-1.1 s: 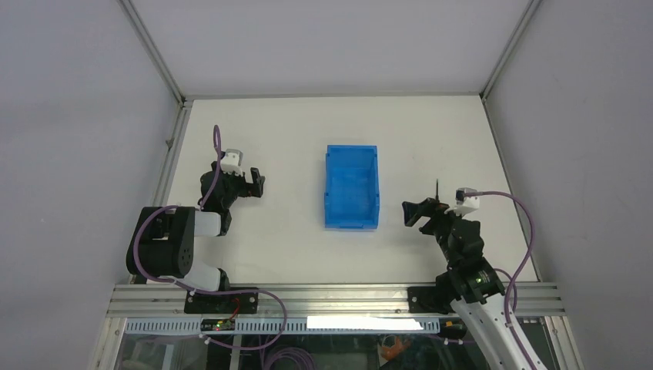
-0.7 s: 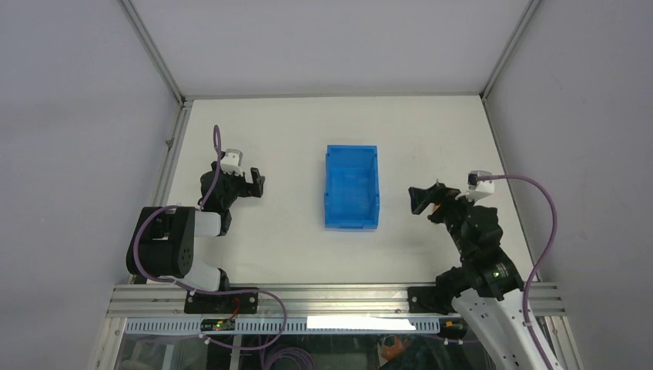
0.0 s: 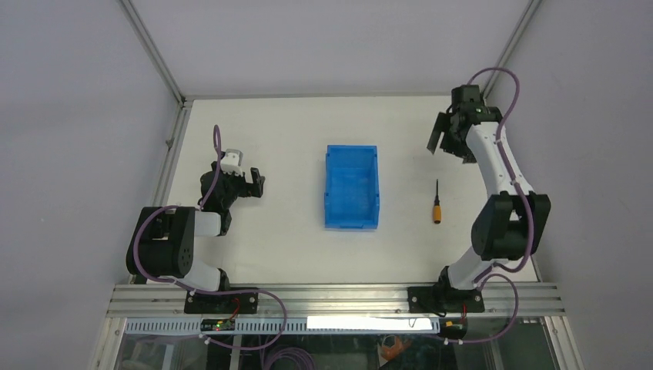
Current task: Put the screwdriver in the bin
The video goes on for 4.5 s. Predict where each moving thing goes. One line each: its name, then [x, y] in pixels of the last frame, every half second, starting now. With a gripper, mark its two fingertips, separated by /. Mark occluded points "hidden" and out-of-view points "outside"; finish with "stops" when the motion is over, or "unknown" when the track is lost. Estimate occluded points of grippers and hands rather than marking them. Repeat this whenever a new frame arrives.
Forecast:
orange-handled screwdriver: [437, 202] [437, 201] [438, 190] [424, 162] [355, 173] [352, 185] [349, 197] stops
robot's right gripper: [435, 152]/[463, 160] [426, 204]/[445, 210] [439, 194]/[440, 194] [420, 164]/[423, 164] [353, 180]/[356, 180] [348, 204]/[352, 204] [348, 196]/[358, 196] [345, 164]/[377, 163] [397, 192]/[428, 192] [413, 189]/[444, 196]

